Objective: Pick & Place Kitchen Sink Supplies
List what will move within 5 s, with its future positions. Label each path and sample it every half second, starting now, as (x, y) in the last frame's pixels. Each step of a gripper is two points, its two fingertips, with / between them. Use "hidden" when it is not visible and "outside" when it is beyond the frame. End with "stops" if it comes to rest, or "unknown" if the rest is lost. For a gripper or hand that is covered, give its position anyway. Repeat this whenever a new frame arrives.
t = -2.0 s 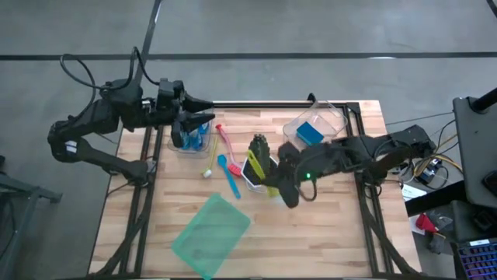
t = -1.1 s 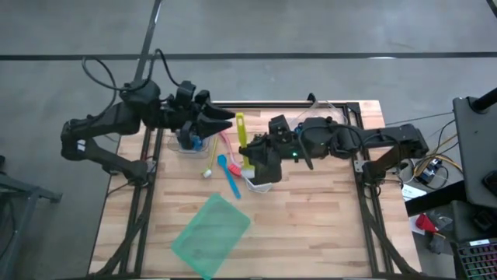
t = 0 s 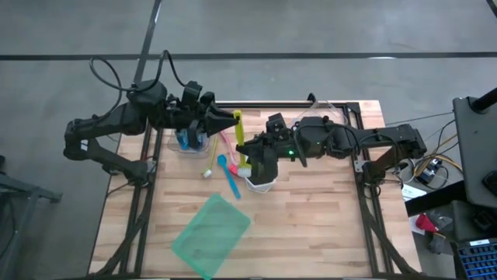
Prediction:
yellow dish brush: (241, 144) (241, 145) (235, 149) (214, 160) (199, 191) (204, 219) (197, 224) (200, 228) (203, 232) stops
robot's left gripper: (238, 118)/(237, 120) (237, 120)/(237, 120) (234, 121)/(234, 121) (219, 138)/(219, 139) (214, 171)/(214, 172) (220, 197)/(220, 197) (212, 205)/(213, 205) (211, 206)/(211, 206) (219, 215)/(219, 215) stops
robot's right gripper: (237, 148)/(237, 147) (236, 148)/(237, 147) (237, 160)/(238, 155) (240, 172)/(239, 163) (239, 169)/(238, 160) (238, 167)/(237, 158) (238, 165)/(237, 157) (237, 161)/(236, 153) stops

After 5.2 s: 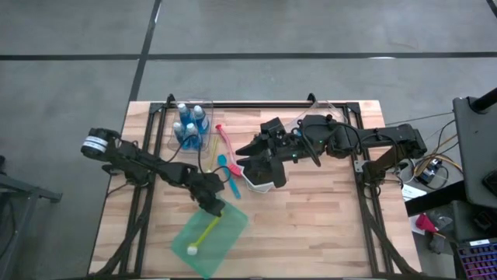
robot's left gripper: (219, 215)/(220, 216) (219, 214)/(221, 216) (222, 210)/(224, 211) (224, 177)/(225, 180) (204, 165)/(205, 169) (203, 168)/(207, 174) (203, 167)/(209, 175) (202, 167)/(209, 174) (201, 163)/(210, 169) (199, 170)/(208, 175) (200, 172)/(209, 179)

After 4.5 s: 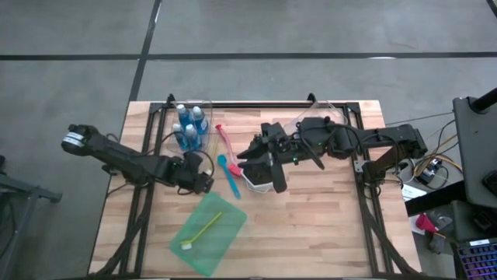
yellow dish brush: (211, 158) (211, 158) (211, 158) (211, 158) (211, 157) (209, 156) (212, 158) (215, 163) (212, 181) (205, 214) (203, 234)
robot's left gripper: (199, 170)/(208, 175) (200, 172)/(209, 179) (201, 171)/(209, 177) (202, 168)/(210, 174) (203, 171)/(210, 176) (206, 174)/(208, 175) (210, 177)/(211, 178) (209, 180)/(210, 181) (201, 197)/(201, 199) (184, 228)/(184, 230) (182, 251)/(181, 252)

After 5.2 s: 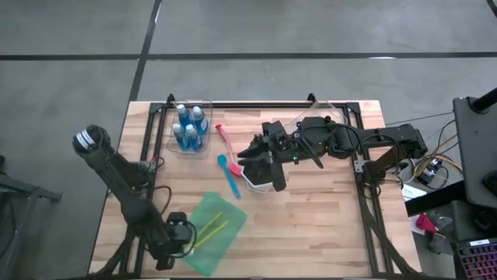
robot's left gripper: (185, 252)/(184, 253) (188, 255)/(188, 257) (187, 254)/(186, 260) (186, 253)/(183, 264) (189, 241)/(188, 251) (213, 196)/(214, 203) (221, 160)/(225, 163) (229, 150)/(230, 156) (222, 150)/(222, 156) (221, 151)/(221, 157) (221, 155)/(221, 156)

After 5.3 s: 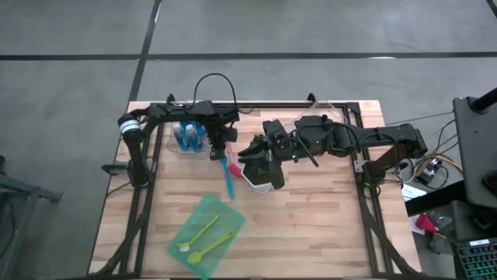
blue dish brush: (227, 176) (225, 168) (218, 173) (215, 177) (218, 194) (225, 223) (225, 230) (217, 225) (210, 219) (208, 218) (213, 224)
robot's left gripper: (222, 153)/(222, 154) (220, 144)/(220, 144) (213, 149)/(213, 149) (201, 148)/(201, 148) (189, 180)/(189, 180) (195, 231)/(195, 231) (205, 219)/(205, 219) (194, 217)/(194, 217) (179, 223)/(179, 223) (185, 217)/(186, 218) (193, 220)/(196, 222)
robot's right gripper: (239, 159)/(239, 155) (239, 160)/(239, 155) (239, 160)/(239, 155) (239, 159)/(239, 155) (249, 154)/(248, 148) (260, 151)/(260, 146) (265, 149)/(264, 143) (262, 145)/(262, 140) (258, 137)/(258, 133) (258, 131)/(258, 127) (258, 131)/(258, 127)

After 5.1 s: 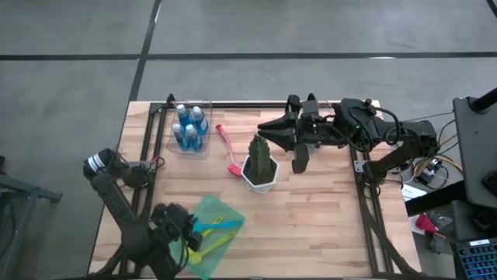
robot's left gripper: (194, 216)/(197, 218) (194, 171)/(197, 172) (202, 116)/(209, 117) (217, 94)/(224, 92) (232, 103)/(239, 101) (232, 117)/(241, 115) (234, 134)/(244, 133) (227, 142)/(236, 141) (225, 148)/(233, 147) (226, 152)/(235, 151) (232, 152)/(238, 149)
robot's right gripper: (258, 131)/(258, 127) (258, 132)/(258, 128) (258, 137)/(258, 133) (274, 138)/(274, 134) (299, 128)/(299, 124) (315, 119)/(316, 115) (319, 121)/(319, 116) (323, 120)/(323, 116) stops

